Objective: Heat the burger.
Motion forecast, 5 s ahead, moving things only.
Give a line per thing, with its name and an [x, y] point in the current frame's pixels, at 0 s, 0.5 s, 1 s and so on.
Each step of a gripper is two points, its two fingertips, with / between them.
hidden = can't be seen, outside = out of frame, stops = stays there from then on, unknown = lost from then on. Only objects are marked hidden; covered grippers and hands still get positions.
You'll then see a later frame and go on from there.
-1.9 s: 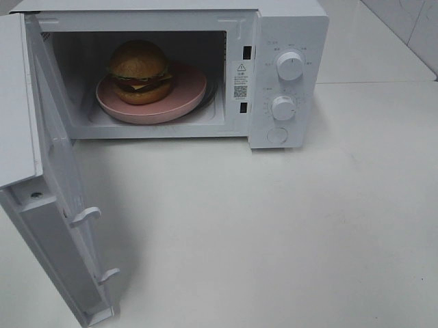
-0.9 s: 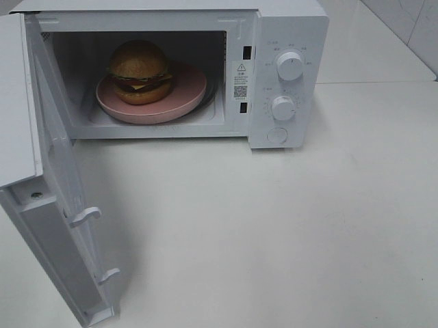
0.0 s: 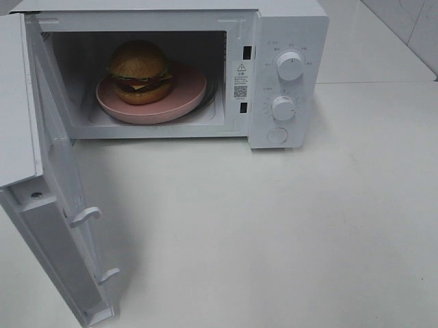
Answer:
white microwave door: [42, 157] [42, 157] [42, 157] [42, 157] [42, 157] [42, 157] [42, 157] [42, 157] [67, 152] [117, 124] [138, 100]
left gripper: outside outside outside outside outside outside outside outside [29, 124]/[25, 113] [84, 113]/[80, 103] [123, 91]/[120, 81]

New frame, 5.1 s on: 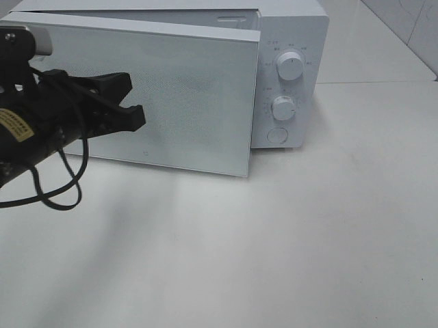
white microwave door: [141, 95] [141, 87] stops
left gripper: [131, 86]/[127, 77] [176, 76]/[172, 68] [191, 68]/[185, 61] [207, 60]/[199, 53] [224, 63]/[214, 57] [245, 119]/[234, 111] [240, 160]/[227, 150] [173, 154]/[159, 143] [68, 134]/[54, 126] [5, 126]/[0, 120] outside

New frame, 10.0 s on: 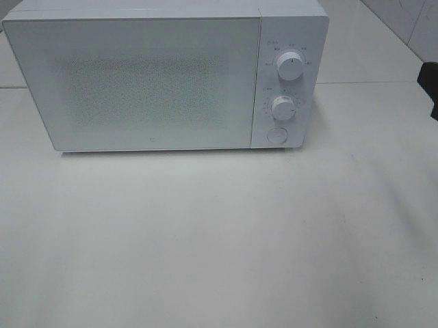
right gripper: [420, 79]/[425, 66] [399, 93]/[404, 81] [400, 113]/[407, 102] [347, 136]/[407, 133] [288, 128]/[349, 127] [263, 116]/[317, 115] [258, 108]/[309, 108] [256, 106]/[307, 106] [262, 101]/[307, 101] [269, 104]/[296, 105] [270, 105]/[294, 105]

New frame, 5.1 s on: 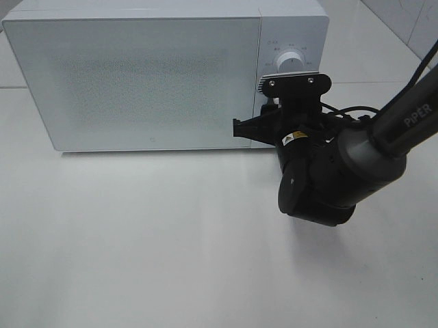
right gripper: [270, 105]/[294, 105] [277, 98]/[289, 114] [283, 96]/[281, 118] [286, 96]/[278, 117] [286, 96]/[279, 118] [275, 93]/[270, 127] [262, 89]/[260, 141] [255, 91]/[252, 136] [240, 117]/[240, 131] [242, 160]/[252, 148] [316, 165]/[328, 152]

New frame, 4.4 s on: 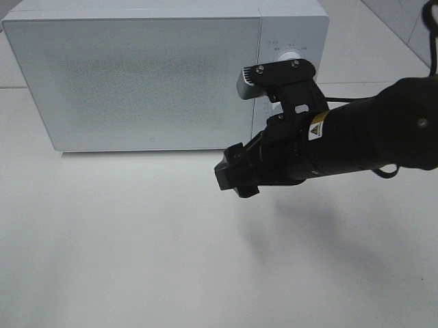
right gripper: [227, 159]/[237, 147] [301, 164]/[313, 151] [376, 170]/[389, 155] outside outside outside outside outside outside outside [419, 68]/[423, 54]

